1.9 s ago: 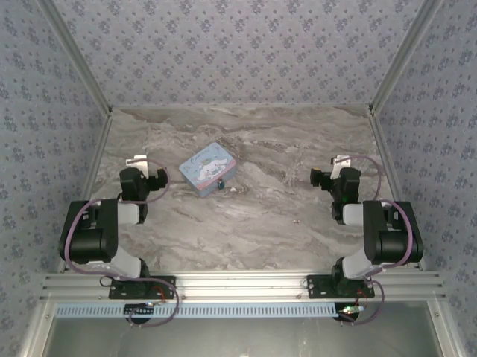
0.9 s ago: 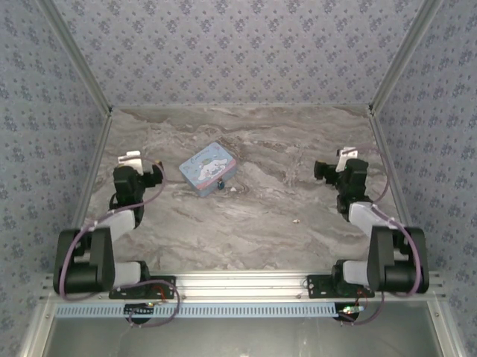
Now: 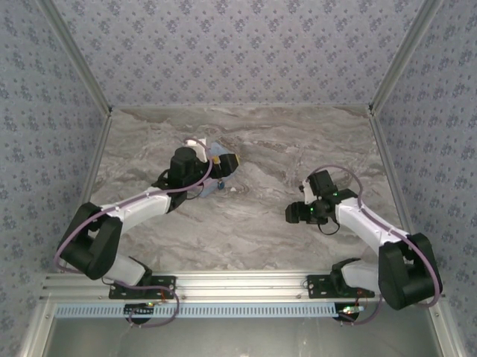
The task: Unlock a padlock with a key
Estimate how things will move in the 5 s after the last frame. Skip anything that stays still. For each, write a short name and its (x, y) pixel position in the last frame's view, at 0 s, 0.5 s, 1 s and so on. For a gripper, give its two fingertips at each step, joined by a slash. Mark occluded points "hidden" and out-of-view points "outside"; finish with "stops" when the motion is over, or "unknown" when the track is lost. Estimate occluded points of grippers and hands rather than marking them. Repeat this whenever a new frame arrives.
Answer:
small silver key: hidden hidden (296, 221) hidden hidden hidden (274, 175) (268, 177) stops
robot's left gripper: (218, 157)/(237, 154) (218, 156)/(236, 153) (217, 156)/(236, 154) (217, 156)/(236, 154) (217, 157)/(236, 154) (216, 155)/(235, 153) (246, 150)/(253, 158) (265, 163)/(267, 171) (266, 168)/(267, 173) (267, 171)/(267, 171) (267, 168)/(267, 168)
robot's right gripper: (288, 216)/(305, 216) (284, 217)/(298, 217) (284, 217)/(297, 218) (284, 220)/(292, 219) (286, 221)/(290, 221) (287, 216)/(287, 216) (277, 178)/(277, 177) (265, 179)/(266, 179) (264, 177)/(265, 176) (264, 177)/(265, 176) (266, 181)/(273, 173)

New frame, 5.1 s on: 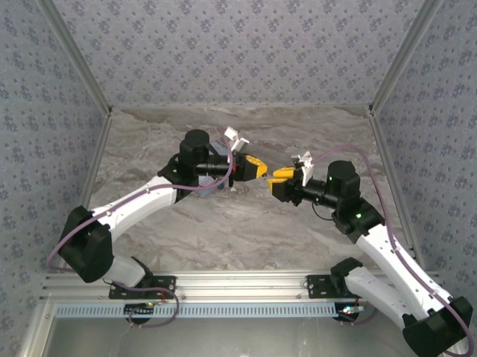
light blue cartoon tin box: (209, 170) (209, 170) (209, 170) (209, 170) (209, 170) (209, 169) (212, 169) (223, 172) (233, 175) (241, 176) (243, 176)
small teal padlock: (221, 184) (221, 184) (221, 184) (221, 184) (221, 184) (221, 184) (222, 184) (227, 188) (231, 192) (234, 194) (235, 194)
small silver key: (265, 176) (264, 174) (264, 173) (267, 174) (280, 178) hidden hidden hidden hidden hidden hidden
robot's left gripper: (267, 166)/(267, 166) (267, 165)/(267, 165) (266, 163)/(266, 163) (262, 156)/(266, 165) (219, 143)/(241, 145) (211, 153)/(234, 155) (217, 151)/(239, 153) (239, 159)/(259, 165) (256, 166)/(273, 172) (240, 157)/(262, 167) (224, 180)/(244, 186)
robot's right gripper: (267, 180)/(274, 172) (262, 174)/(267, 169) (263, 173)/(265, 171) (266, 175)/(266, 174) (284, 182)/(285, 182) (287, 184)/(288, 184) (287, 184)/(288, 184) (293, 186)/(294, 186) (296, 186)/(297, 186) (290, 190)/(291, 190) (282, 193)/(283, 193)

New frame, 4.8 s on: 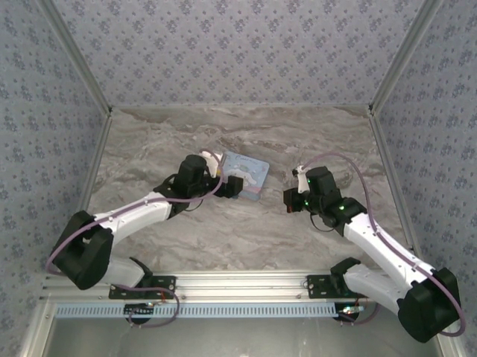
robot's left gripper: (221, 170)/(242, 177) (227, 191)/(244, 196) (227, 187)/(242, 190) (229, 186)/(241, 189) (236, 187)/(246, 191) (238, 188)/(246, 190) (239, 188)/(244, 189) (240, 188)/(243, 189) (241, 190)/(244, 189) (244, 190)/(247, 189) (245, 192)/(248, 190)
robot's right gripper: (284, 193)/(284, 193) (281, 193)/(281, 193) (270, 192)/(271, 192) (268, 191)/(269, 190) (269, 192)/(269, 192) (269, 193)/(269, 192) (269, 193)/(269, 193) (267, 195)/(267, 195) (258, 207)/(258, 207) stops

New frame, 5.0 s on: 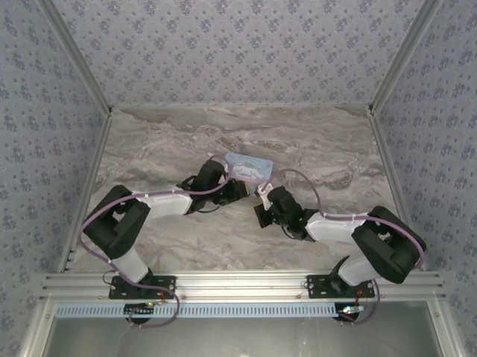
small silver key: hidden (253, 199) (252, 198) (252, 197) (252, 197) (252, 196) (252, 196) (253, 194) (254, 191) stops
robot's right gripper: (255, 205)/(255, 205) (252, 202)/(253, 202) (252, 202)/(252, 201) (251, 200)/(252, 200) (252, 199)/(252, 199) (252, 199)/(252, 199) (252, 199)/(252, 199) (252, 197)/(252, 197) (252, 194)/(252, 194) stops

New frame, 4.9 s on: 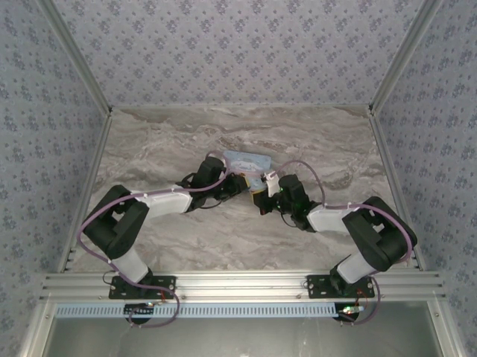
light blue cartoon tin box: (247, 171) (248, 170) (250, 170) (254, 168) stops
robot's right gripper: (252, 193)/(252, 192) (251, 190)/(252, 190) (252, 189)/(252, 189) (254, 194)/(255, 194) (253, 194)/(254, 194) (252, 195)/(252, 195) (251, 194)/(251, 194) (250, 192)/(251, 192) (251, 191)/(251, 191) (252, 189)/(257, 192) (258, 184)/(279, 182)

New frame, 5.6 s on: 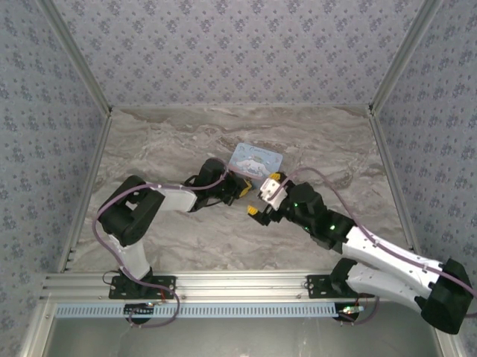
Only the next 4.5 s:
small teal padlock: (250, 186) (250, 187) hidden hidden hidden hidden hidden (252, 188) (255, 193) (258, 197)
small silver key: (253, 190) (253, 191) hidden hidden hidden hidden hidden (256, 193) (259, 199) (263, 203)
robot's left gripper: (250, 186)/(250, 185) (250, 187)/(250, 187) (252, 186)/(252, 186) (253, 187)/(253, 187) (253, 187)/(253, 187) (253, 186)/(253, 186) (253, 187)/(253, 186) (245, 187)/(251, 175) (222, 181)/(230, 168) (217, 178)/(225, 164)
robot's right gripper: (250, 203)/(267, 177) (253, 206)/(258, 185) (253, 200)/(256, 187) (254, 196)/(256, 189) (255, 191)/(255, 190) (255, 190)/(256, 189) (254, 191)/(255, 191) (255, 195)/(256, 195) (259, 201)/(259, 201) (264, 203)/(267, 205)

